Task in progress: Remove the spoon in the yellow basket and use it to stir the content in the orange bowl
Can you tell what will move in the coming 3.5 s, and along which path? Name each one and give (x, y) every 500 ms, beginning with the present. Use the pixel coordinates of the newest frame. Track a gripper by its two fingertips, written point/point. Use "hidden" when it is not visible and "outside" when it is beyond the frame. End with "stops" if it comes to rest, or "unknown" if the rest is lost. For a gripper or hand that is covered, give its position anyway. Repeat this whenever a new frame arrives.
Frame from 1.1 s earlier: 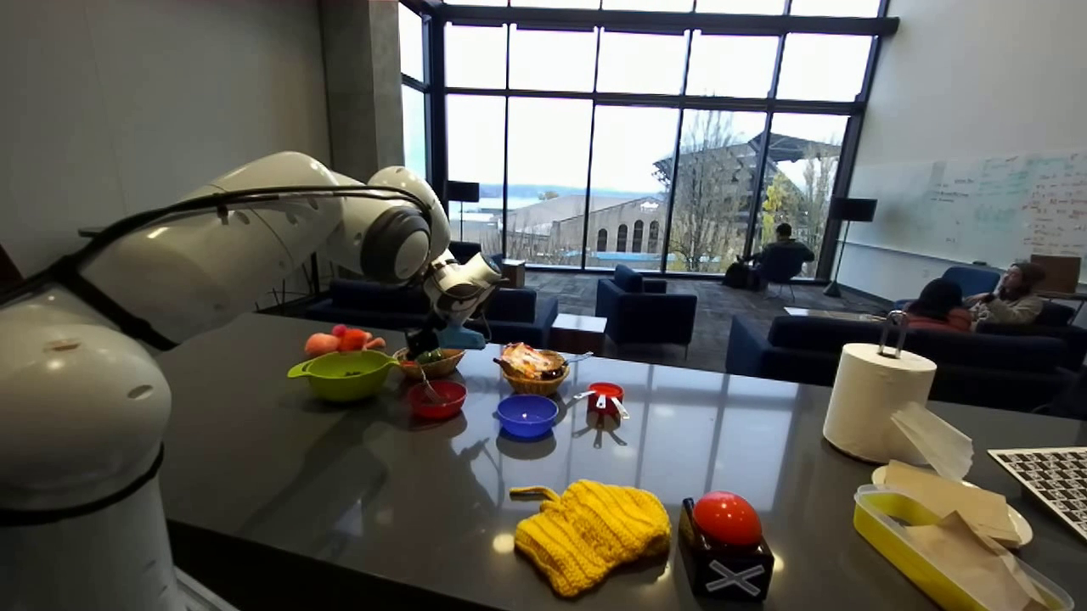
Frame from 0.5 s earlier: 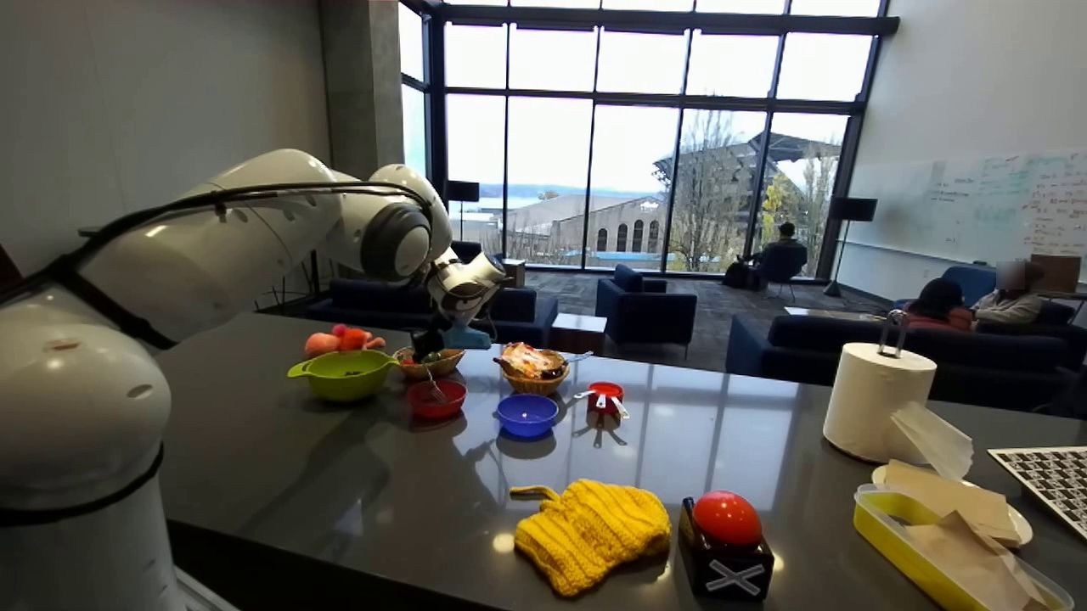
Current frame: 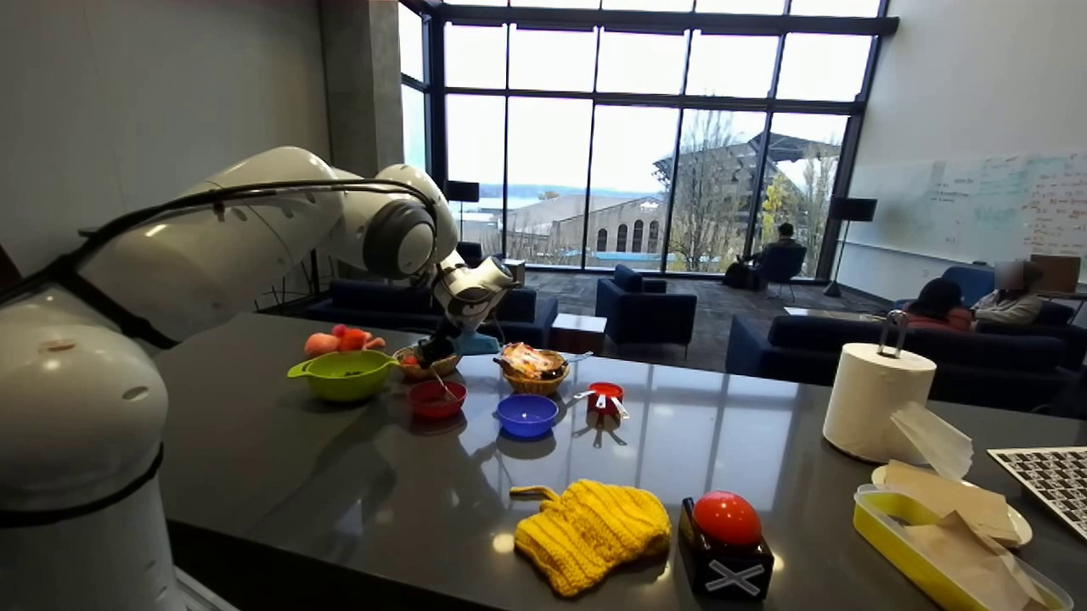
robot gripper: (423, 363)/(430, 367) (418, 366)/(425, 370) (413, 365)/(431, 368) (411, 362)/(446, 365) (417, 362)/(457, 363) (423, 362)/(468, 360) stops

